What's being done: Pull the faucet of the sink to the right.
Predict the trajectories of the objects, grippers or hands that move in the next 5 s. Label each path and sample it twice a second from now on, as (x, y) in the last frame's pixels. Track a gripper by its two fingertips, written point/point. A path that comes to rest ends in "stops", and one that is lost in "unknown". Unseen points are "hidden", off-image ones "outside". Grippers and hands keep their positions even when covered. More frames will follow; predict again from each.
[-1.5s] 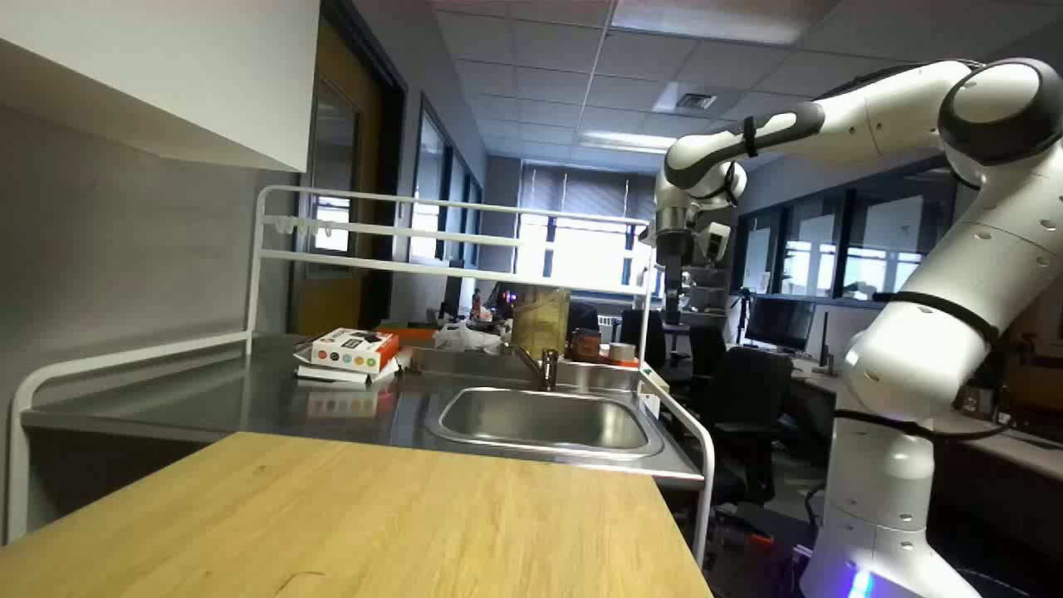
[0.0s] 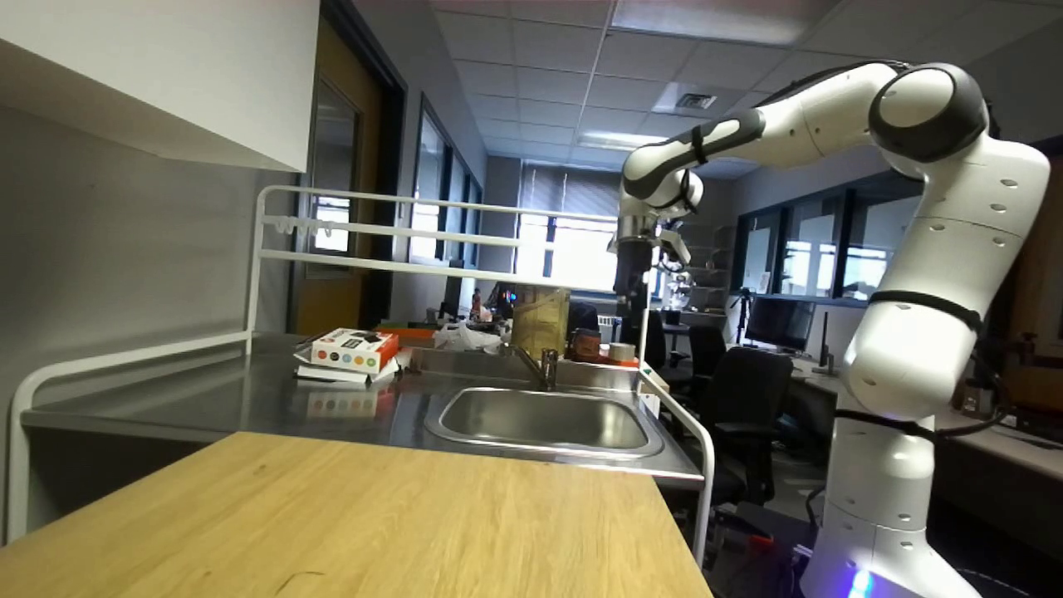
gripper: (635, 325)/(622, 316) (584, 324)/(556, 317) (548, 323)/(515, 317) (531, 332)/(495, 327) (527, 331)/(489, 326) (535, 340)/(498, 336) (534, 357)/(497, 356) (525, 369)/(504, 369) (520, 369)/(516, 369) (528, 370)/(524, 370) (537, 374)/(533, 374)

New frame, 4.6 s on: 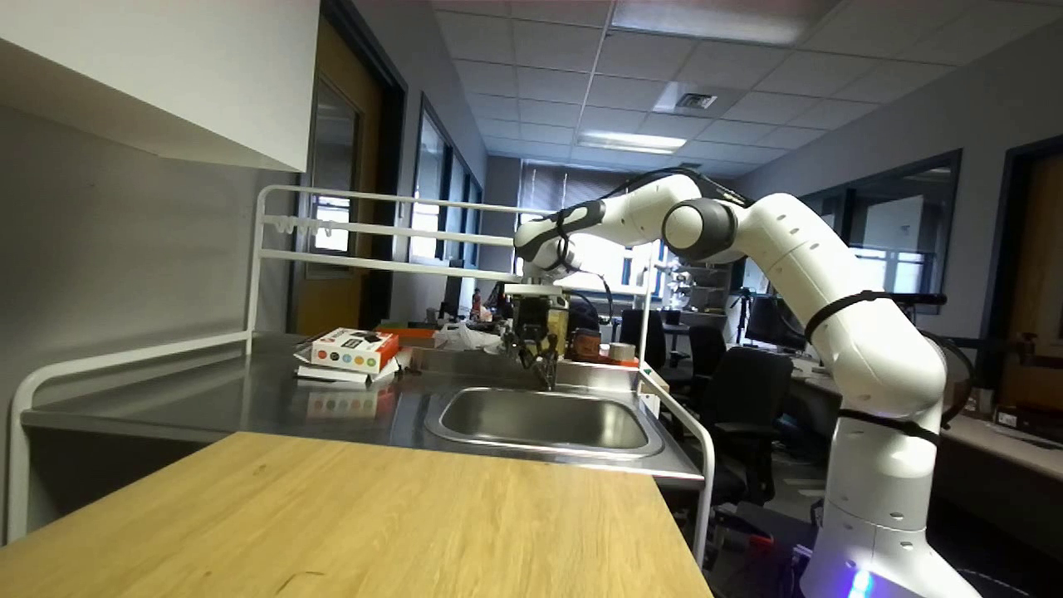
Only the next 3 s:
metal sink faucet: (538, 365) (544, 366) (550, 367) (557, 368) stops
gripper: (529, 371)/(526, 371) (539, 374)/(536, 374) (552, 377)/(548, 376) (561, 377)/(558, 377) (574, 377)/(572, 377) stops

